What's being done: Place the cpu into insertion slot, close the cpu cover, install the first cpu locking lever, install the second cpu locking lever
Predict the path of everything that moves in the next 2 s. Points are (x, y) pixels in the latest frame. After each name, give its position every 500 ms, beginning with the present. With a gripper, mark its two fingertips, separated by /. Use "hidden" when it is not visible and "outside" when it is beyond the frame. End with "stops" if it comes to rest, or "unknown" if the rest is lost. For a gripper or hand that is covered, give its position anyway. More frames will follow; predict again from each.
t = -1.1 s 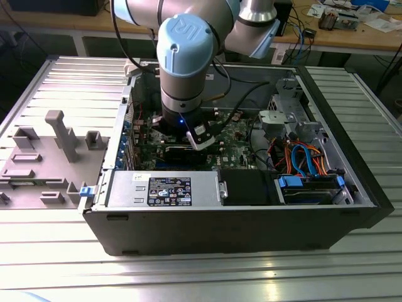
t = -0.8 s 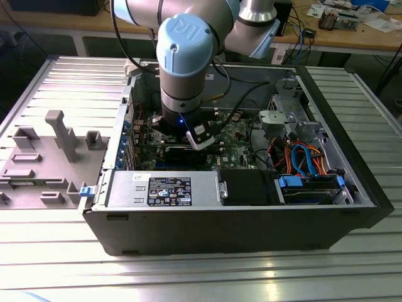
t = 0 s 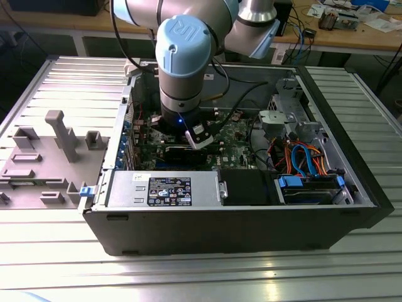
gripper: (179, 139)/(178, 139) (178, 139)/(178, 139) (178, 138)/(177, 138) (177, 135)/(177, 135) (177, 130)/(177, 130)

